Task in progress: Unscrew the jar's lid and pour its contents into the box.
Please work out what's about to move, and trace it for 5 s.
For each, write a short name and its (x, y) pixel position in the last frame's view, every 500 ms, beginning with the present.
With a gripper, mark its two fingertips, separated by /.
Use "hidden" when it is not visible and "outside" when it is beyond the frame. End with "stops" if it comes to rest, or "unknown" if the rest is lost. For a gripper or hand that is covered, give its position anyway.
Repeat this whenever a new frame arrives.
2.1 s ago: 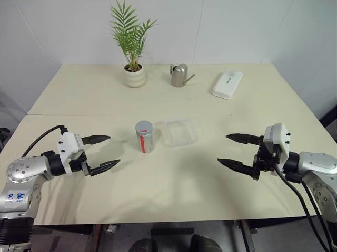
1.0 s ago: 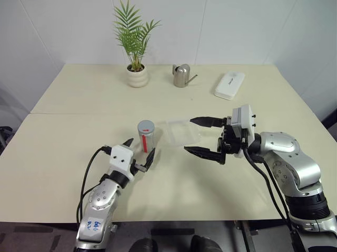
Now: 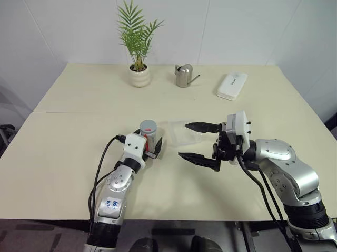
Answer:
silver jar with red stripe: (149, 138) (147, 137) (138, 134) (143, 134) (151, 141) (153, 142) (161, 146) (162, 144) (160, 134) (161, 133) (158, 132)
gray lid with red arrow: (148, 127) (146, 126) (135, 123) (142, 122) (149, 129) (151, 129) (160, 133) (161, 131) (158, 120) (159, 119) (155, 117)
left gripper: (141, 129)/(162, 137) (142, 128)/(158, 133) (133, 126)/(147, 130) (140, 127)/(153, 137) (148, 132)/(159, 144) (151, 133)/(161, 146) (162, 135)/(170, 153) (162, 133)/(171, 149) (158, 124)/(169, 137) (159, 124)/(170, 136) (157, 122)/(168, 134)
right gripper: (184, 125)/(178, 153) (185, 125)/(178, 153) (184, 122)/(175, 147) (155, 115)/(145, 140) (151, 117)/(140, 137) (147, 121)/(142, 137) (149, 121)/(154, 145) (148, 109)/(153, 139) (149, 101)/(146, 129) (151, 97)/(149, 124) (170, 93)/(167, 117)

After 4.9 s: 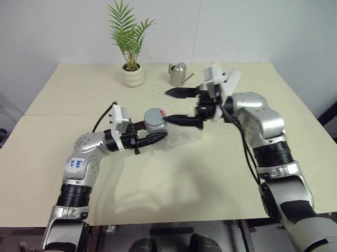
silver jar with red stripe: (157, 132) (159, 131) (162, 134) (160, 134) (158, 134) (157, 137) (158, 138) (158, 138) (154, 137) (152, 131) (154, 117)
gray lid with red arrow: (155, 118) (157, 117) (160, 121) (159, 120) (156, 121) (155, 123) (156, 124) (156, 112) (216, 136) (242, 149) (244, 151)
left gripper: (156, 122)/(167, 134) (158, 121)/(169, 135) (160, 124)/(171, 138) (159, 124)/(170, 137) (157, 125)/(167, 137) (156, 128)/(166, 140) (157, 129)/(167, 141) (157, 129)/(168, 141) (154, 129)/(164, 140) (152, 124)/(162, 135) (154, 110)/(163, 121)
right gripper: (164, 93)/(163, 118) (179, 95)/(174, 116) (148, 100)/(144, 128) (156, 102)/(151, 128) (173, 97)/(168, 120) (161, 97)/(158, 121) (150, 112)/(146, 135) (146, 102)/(144, 119) (213, 128)/(204, 137) (245, 136)/(233, 143) (252, 117)/(238, 132)

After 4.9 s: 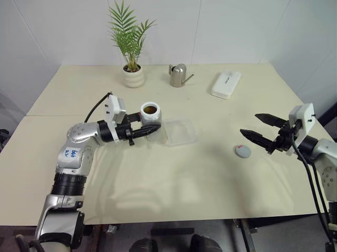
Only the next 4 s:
silver jar with red stripe: (152, 122) (163, 99) (175, 92) (179, 91) (163, 86) (121, 101) (79, 126) (78, 129) (77, 132)
gray lid with red arrow: (243, 151) (248, 152) (250, 152) (251, 153) (248, 152) (242, 149) hidden hidden hidden
left gripper: (151, 114)/(161, 125) (164, 93)/(171, 104) (180, 87)/(186, 92) (184, 87)/(190, 91) (163, 85)/(171, 79) (116, 97)/(128, 103) (71, 121)/(86, 121) (65, 130)/(85, 132) (55, 143)/(81, 149)
right gripper: (254, 115)/(240, 130) (244, 126)/(231, 143) (243, 129)/(228, 145) (242, 128)/(226, 143) (239, 127)/(224, 142) (229, 122)/(215, 140) (215, 125)/(205, 144) (214, 125)/(203, 144) (213, 128)/(203, 147)

